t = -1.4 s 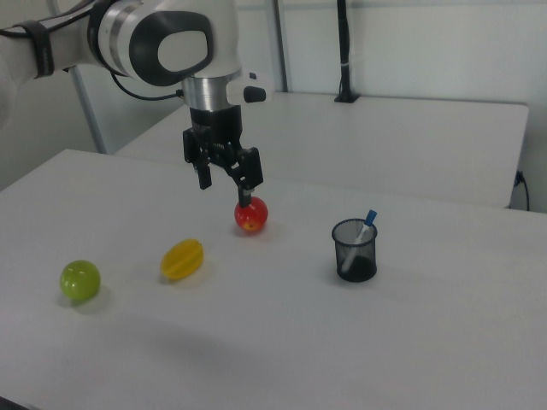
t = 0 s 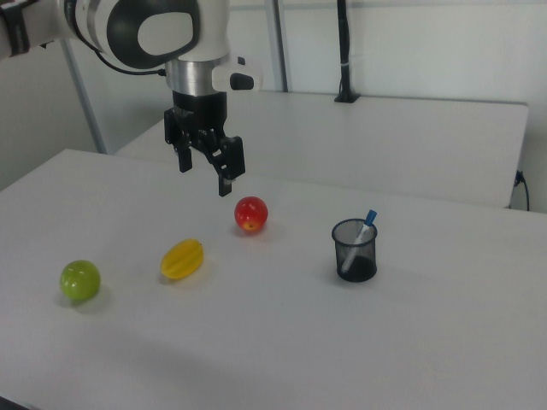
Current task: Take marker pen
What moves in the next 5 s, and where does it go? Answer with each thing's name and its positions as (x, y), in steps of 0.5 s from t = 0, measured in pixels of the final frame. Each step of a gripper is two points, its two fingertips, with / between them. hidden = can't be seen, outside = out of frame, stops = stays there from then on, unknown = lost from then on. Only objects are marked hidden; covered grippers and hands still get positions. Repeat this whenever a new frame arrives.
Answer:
gripper: (225, 193)/(189, 173) (225, 194)/(189, 173) (225, 194)/(188, 173) (224, 195)/(187, 174) (223, 196)/(186, 175) (227, 198)/(190, 178) (266, 200)/(233, 178) (321, 200)/(289, 177) (350, 209)/(317, 185) (368, 216)/(339, 190) (400, 218)/(370, 195)

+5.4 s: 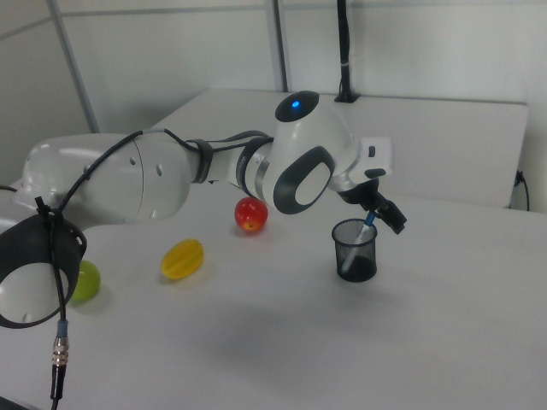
blue and white marker pen: (359, 242) (359, 242) (360, 243) (362, 240) (356, 230) (329, 219) (301, 208) (267, 206) (208, 235) (183, 261) (164, 286)
gripper: (400, 229)/(371, 209) (389, 229)/(363, 210) (385, 222)/(373, 214) (382, 220)/(376, 216) (389, 192)/(383, 188) (391, 151)/(385, 146) (360, 153)/(355, 148) (293, 177)/(287, 173) (234, 209)/(228, 206) (194, 247)/(188, 244) (181, 274)/(174, 272)

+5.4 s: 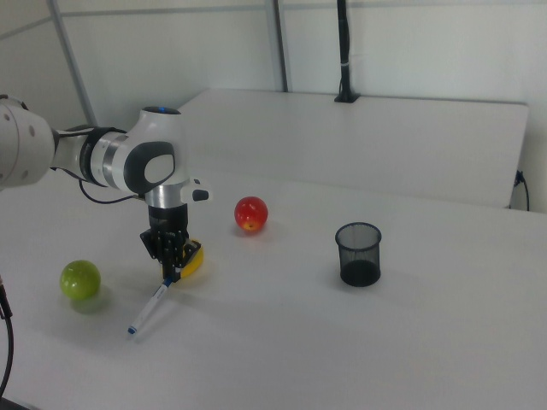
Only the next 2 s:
gripper: (177, 283)/(170, 281) (183, 284)/(165, 279) (200, 252)/(166, 241) (196, 214)/(160, 200) (194, 212)/(158, 197)

